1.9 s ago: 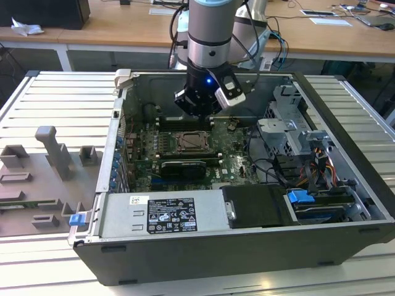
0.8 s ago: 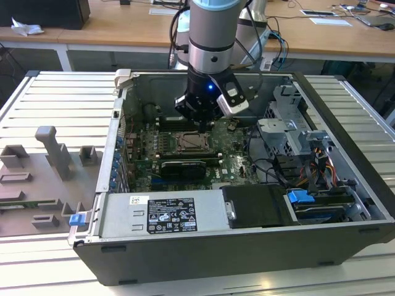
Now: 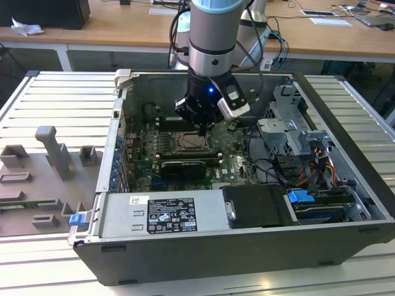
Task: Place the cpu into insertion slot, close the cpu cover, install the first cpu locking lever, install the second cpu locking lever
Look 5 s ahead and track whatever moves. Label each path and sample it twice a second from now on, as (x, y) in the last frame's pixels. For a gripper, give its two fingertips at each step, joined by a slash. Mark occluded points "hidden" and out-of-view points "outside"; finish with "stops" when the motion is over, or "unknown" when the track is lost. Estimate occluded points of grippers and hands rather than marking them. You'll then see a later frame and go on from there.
metal cpu locking lever: (206, 141) (206, 141) (206, 141) (206, 141) (205, 141) (203, 142) (203, 142) (202, 143) (201, 143) (200, 144) (198, 145)
gripper: (203, 135)/(202, 135) (202, 136)/(202, 136) (202, 136)/(201, 136) (202, 137)/(201, 137) (201, 137)/(201, 137) (200, 140)/(200, 140) (199, 141)/(199, 141) (199, 142)/(199, 142) (199, 144)/(198, 144) (195, 144)/(195, 144) (189, 144)/(189, 144)

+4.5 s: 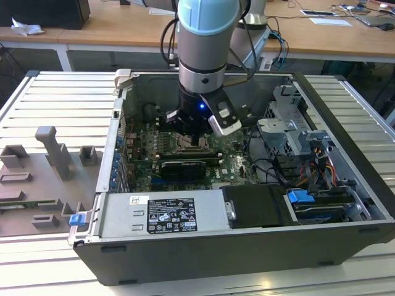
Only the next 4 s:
metal cpu locking lever: (200, 144) (198, 145) (196, 146) (194, 147) (193, 148) (192, 150) stops
gripper: (195, 144)/(195, 144) (189, 144)/(189, 144) (189, 148)/(188, 148) (182, 149)/(182, 149) (180, 150)/(180, 150) (177, 152)/(177, 152) stops

